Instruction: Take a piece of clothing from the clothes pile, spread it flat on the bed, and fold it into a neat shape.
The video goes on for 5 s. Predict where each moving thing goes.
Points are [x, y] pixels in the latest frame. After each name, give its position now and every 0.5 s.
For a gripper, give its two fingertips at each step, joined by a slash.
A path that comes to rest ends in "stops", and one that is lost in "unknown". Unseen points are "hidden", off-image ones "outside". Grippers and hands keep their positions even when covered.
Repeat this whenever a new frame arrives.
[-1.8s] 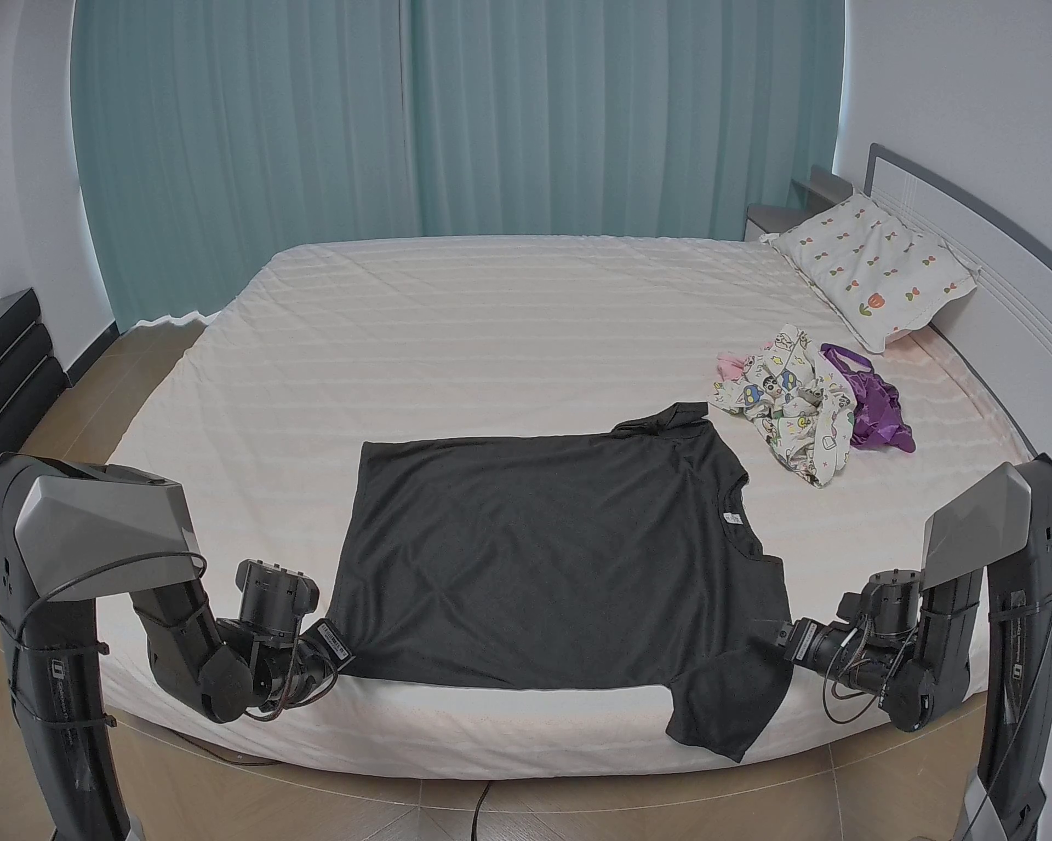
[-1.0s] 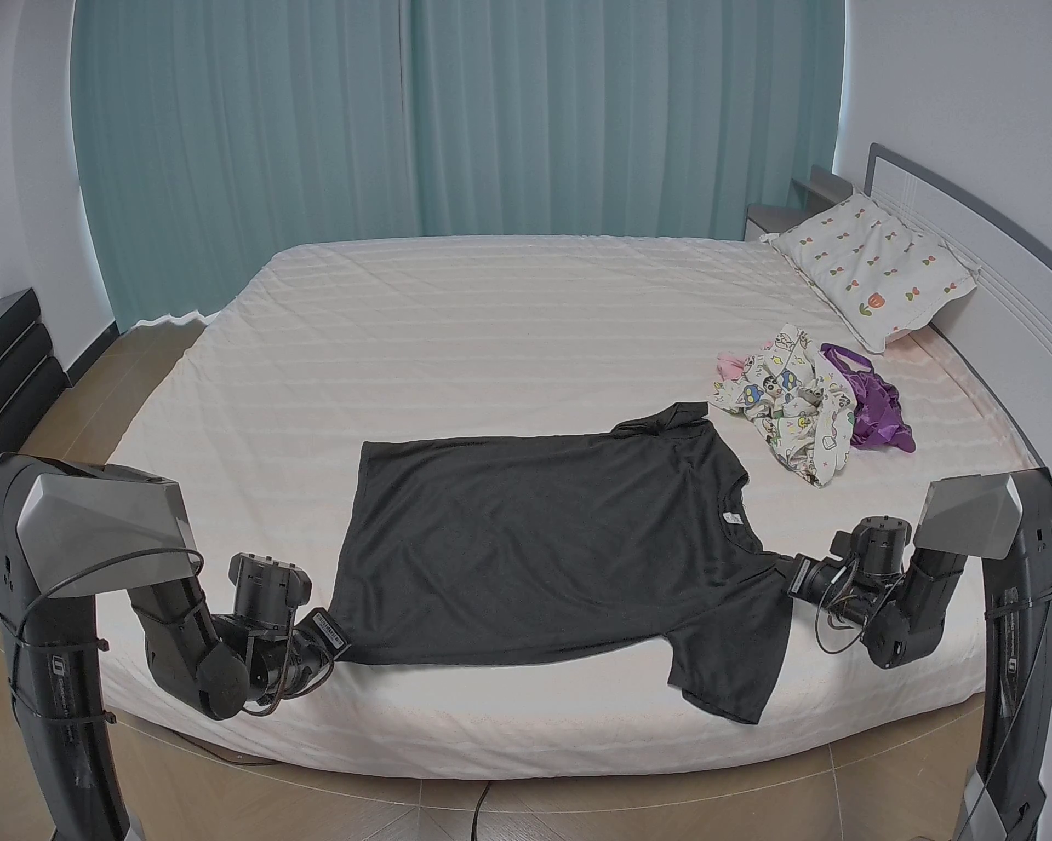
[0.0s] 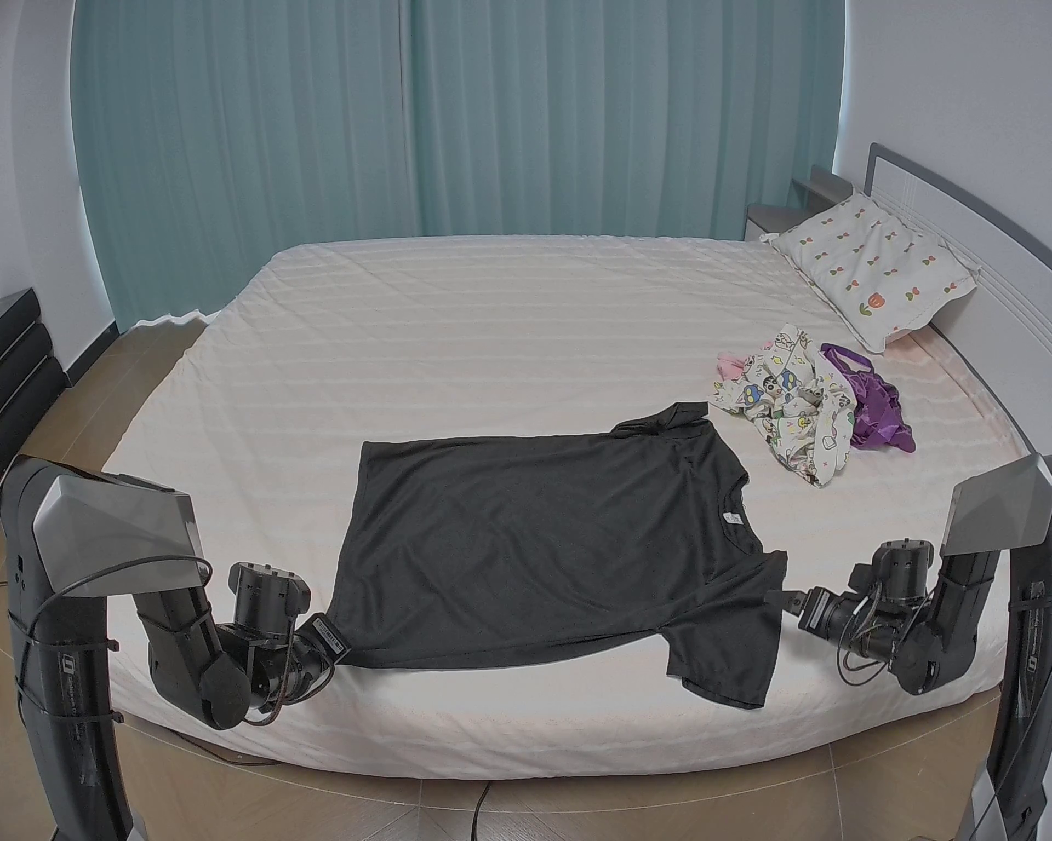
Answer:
black T-shirt: [569, 550] [569, 550] [569, 550] [569, 550] [569, 550] [569, 552] [569, 554] [564, 541] [558, 528] [556, 542] [555, 563]
robot's left gripper: [330, 649]/[333, 646] [329, 649]/[332, 646] [329, 649]/[332, 646] [329, 649]/[332, 646] [329, 649]/[332, 647] [328, 650]/[332, 647] [318, 631]/[321, 628] [309, 575]/[311, 571] [305, 591]/[308, 588] [308, 653]/[312, 651] [306, 703]/[311, 701]
robot's right gripper: [768, 593]/[812, 615] [739, 667]/[790, 684] [724, 680]/[776, 693] [711, 686]/[764, 699] [715, 671]/[762, 683] [745, 680]/[748, 681] [795, 666]/[797, 667] [833, 564]/[834, 566] [840, 545]/[842, 547] [841, 614]/[843, 614] [839, 658]/[841, 658]

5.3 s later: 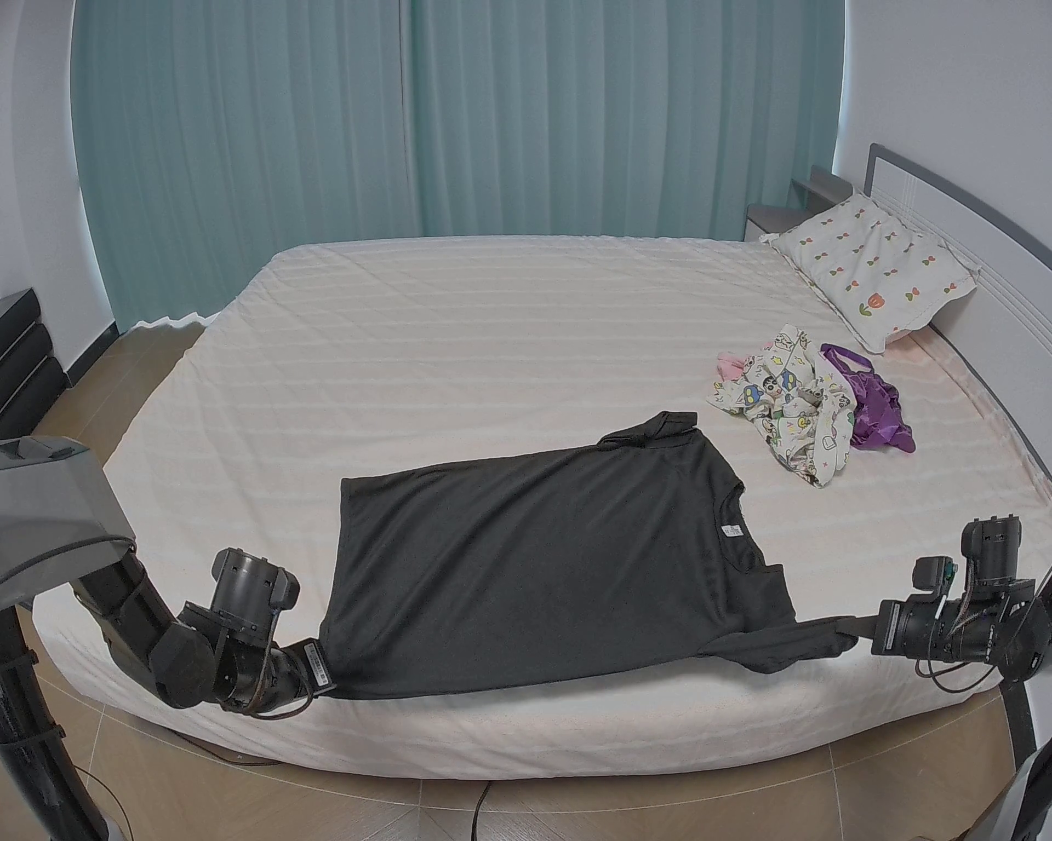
black T-shirt: [554, 575] [559, 559] [561, 554] [561, 561] stops
robot's left gripper: [310, 682]/[314, 681] [310, 609]/[314, 607] [325, 583]/[328, 581] [328, 583]/[332, 580] [339, 578]/[343, 575] [346, 576]/[350, 573] [318, 596]/[368, 558] [283, 610]/[324, 554] [294, 624]/[327, 559] stops
robot's right gripper: [841, 624]/[843, 624] [827, 565]/[829, 565] [815, 554]/[818, 554] [812, 548]/[814, 549] [794, 549]/[797, 549] [777, 548]/[779, 549] [750, 535]/[793, 560] [743, 527]/[782, 574] [727, 550]/[766, 597] [744, 564]/[750, 571] [757, 564]/[759, 566]

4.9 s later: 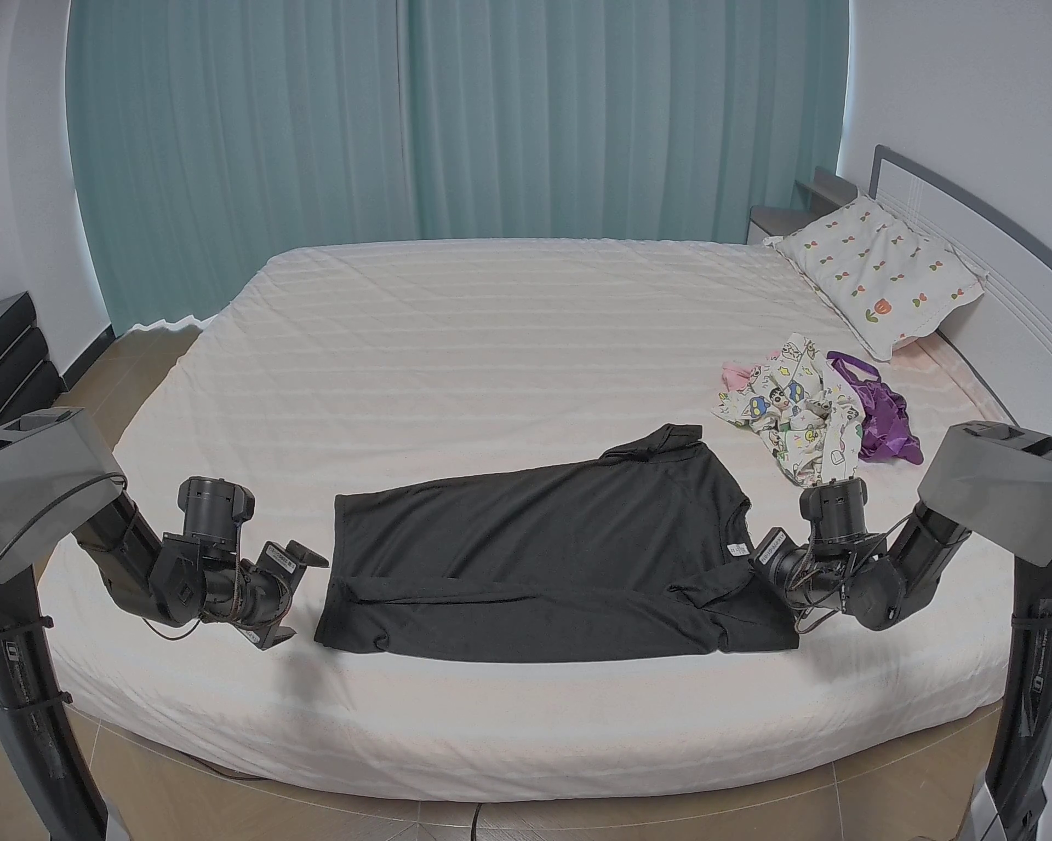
robot's left gripper: [293, 630]/[325, 565] [293, 630]/[325, 565] [293, 630]/[325, 565] [293, 631]/[325, 566] [293, 630]/[325, 566] [293, 630]/[325, 566] [293, 630]/[325, 566] [293, 631]/[326, 567] [317, 589]/[354, 525] [362, 595]/[412, 544] [377, 605]/[431, 559]
robot's right gripper: [753, 566]/[755, 568] [766, 574]/[769, 576] [756, 621]/[784, 643] [749, 580]/[799, 620] [738, 579]/[786, 613] [768, 582]/[770, 583] [776, 561]/[778, 563] [763, 539]/[797, 571] [782, 528]/[809, 583] [775, 533]/[800, 587] [769, 550]/[795, 603]

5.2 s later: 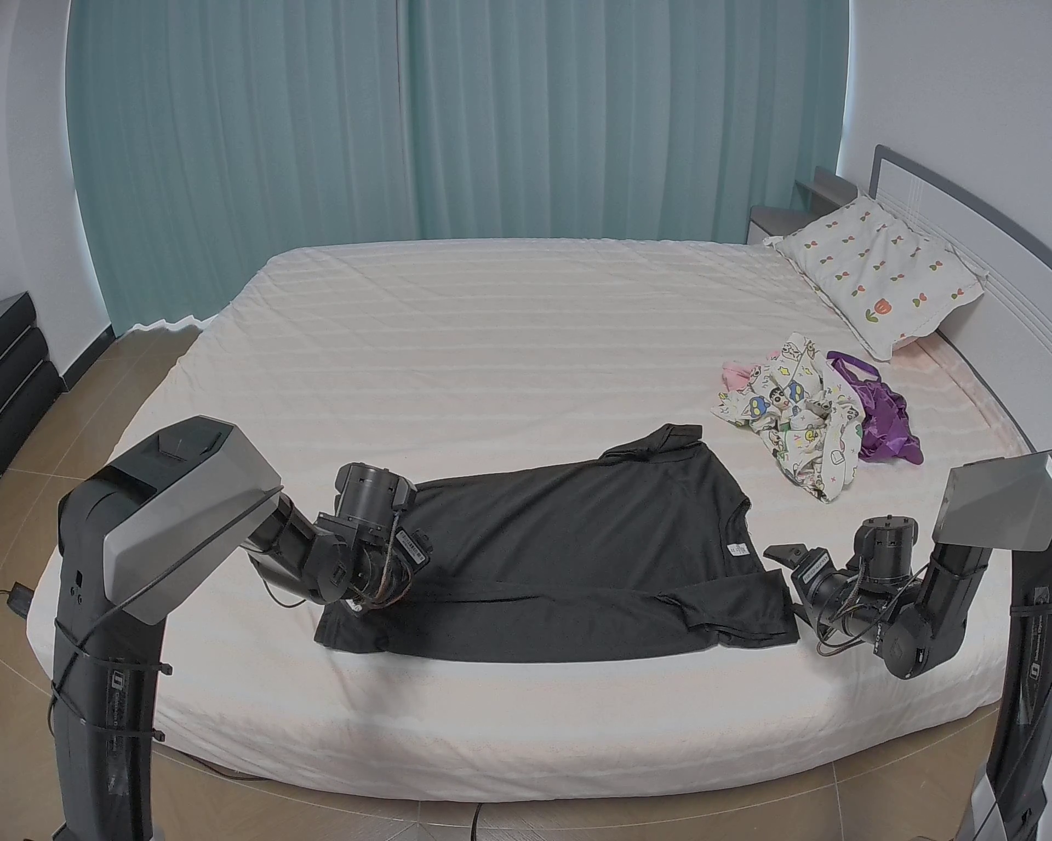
robot's left gripper: [372, 596]/[427, 551] [347, 544]/[393, 496] [322, 568]/[372, 524] [313, 605]/[371, 581] [323, 610]/[355, 598] [317, 640]/[321, 639] [290, 633]/[341, 617] [307, 618]/[366, 598] [333, 628]/[336, 627] [320, 647]/[323, 646] [317, 630]/[345, 621]

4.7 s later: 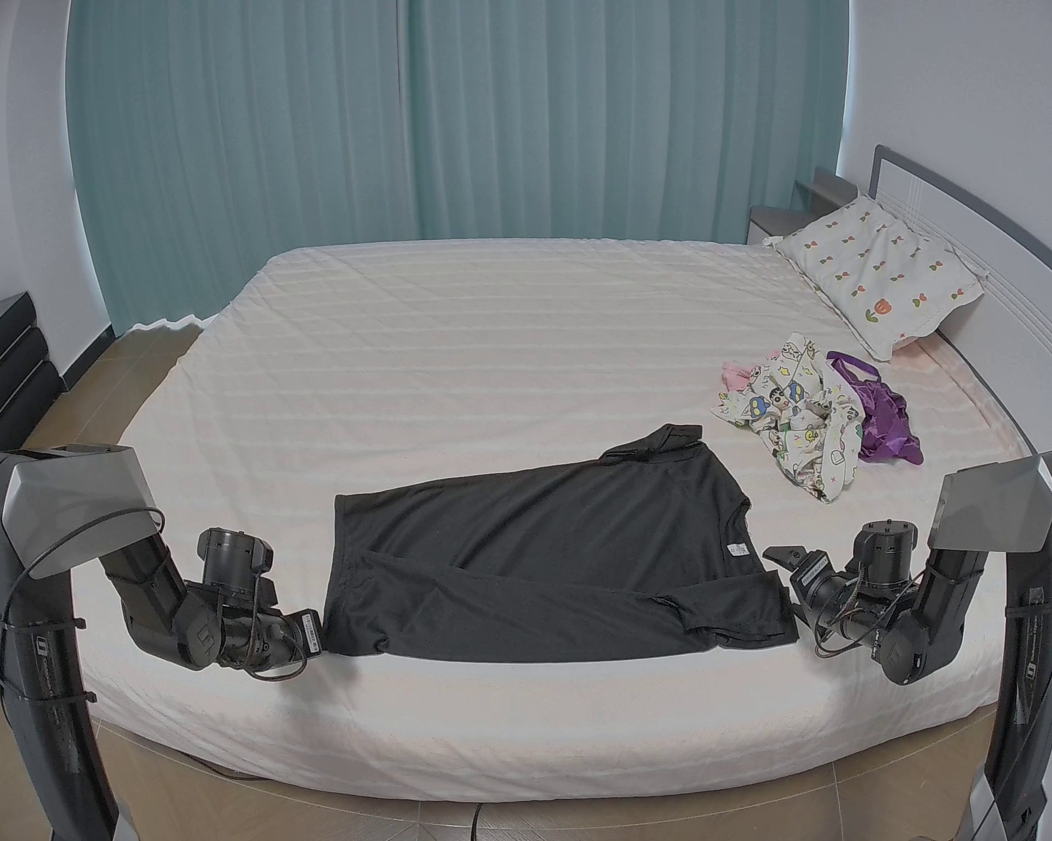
robot's left gripper: [319, 646]/[322, 644] [316, 626]/[373, 607] [326, 614]/[380, 598] [326, 617]/[375, 603] [331, 624]/[334, 623] [312, 636]/[339, 629] [309, 577]/[364, 555] [338, 573]/[392, 552] [339, 578]/[392, 557] [356, 572]/[359, 571] [351, 564]/[354, 562]
robot's right gripper: [768, 552]/[793, 604] [768, 552]/[793, 604] [768, 552]/[793, 604] [768, 552]/[793, 604] [768, 552]/[793, 604] [768, 553]/[793, 605] [767, 553]/[792, 605] [766, 555]/[791, 607] [765, 556]/[790, 608] [762, 557]/[793, 602] [744, 563]/[789, 587]

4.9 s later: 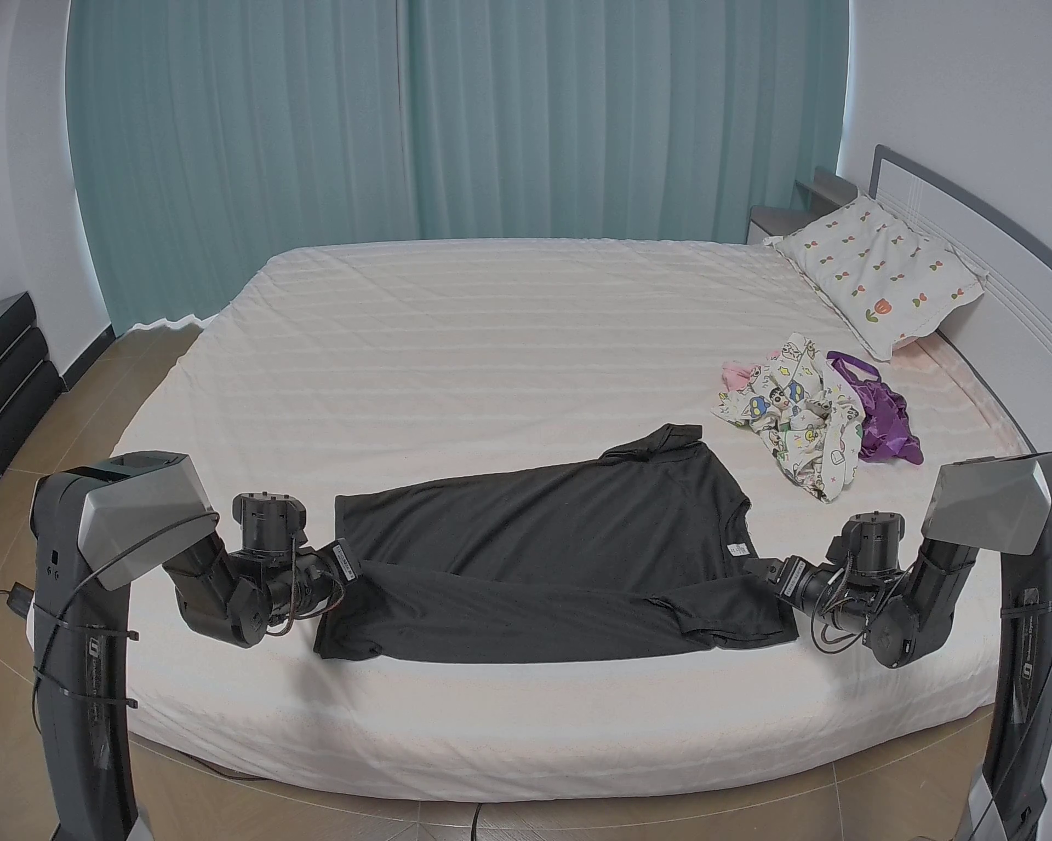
robot's left gripper: [352, 564]/[355, 562] [350, 562]/[353, 560] [353, 566]/[356, 564] [345, 562]/[348, 560] [336, 573]/[339, 571] [334, 575]/[337, 573] [334, 576]/[337, 574] [328, 574]/[332, 572] [313, 593]/[317, 591] [305, 605]/[308, 603] [324, 584]/[327, 582]
robot's right gripper: [750, 562]/[795, 589] [736, 555]/[782, 574] [740, 561]/[768, 571] [757, 551]/[760, 552] [757, 549]/[760, 550] [732, 540]/[777, 559] [728, 562]/[755, 571] [754, 560]/[756, 560] [772, 554]/[775, 555] [769, 548]/[771, 549] [761, 546]/[764, 547]

